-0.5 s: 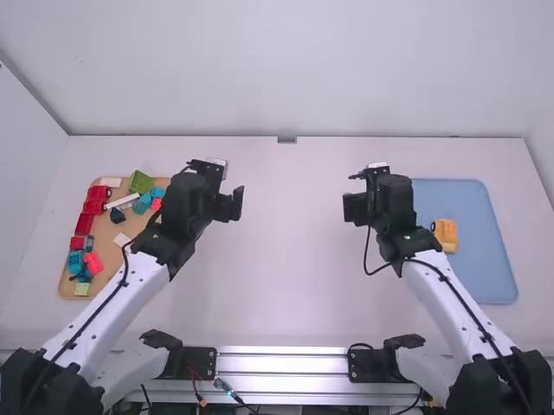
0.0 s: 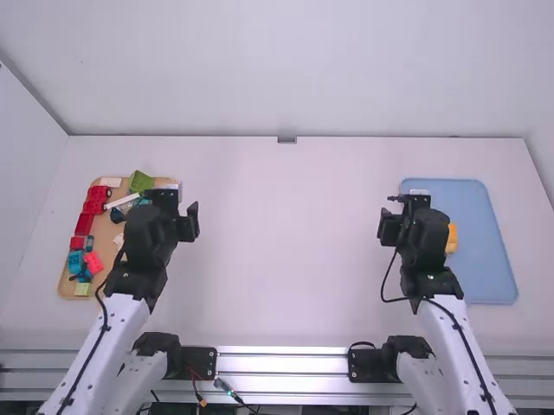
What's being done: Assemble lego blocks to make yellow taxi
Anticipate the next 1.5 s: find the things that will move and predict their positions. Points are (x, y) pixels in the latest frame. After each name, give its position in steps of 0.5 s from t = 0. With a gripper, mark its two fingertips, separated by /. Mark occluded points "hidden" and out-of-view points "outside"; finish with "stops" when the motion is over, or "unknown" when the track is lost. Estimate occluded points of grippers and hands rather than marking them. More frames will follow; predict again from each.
robot's left gripper: (171, 202)/(196, 204) (178, 238)/(188, 238) (183, 246)/(183, 246) (178, 238)/(178, 238)
robot's right gripper: (382, 210)/(407, 210) (384, 245)/(395, 245) (390, 248)/(390, 248) (396, 240)/(396, 240)

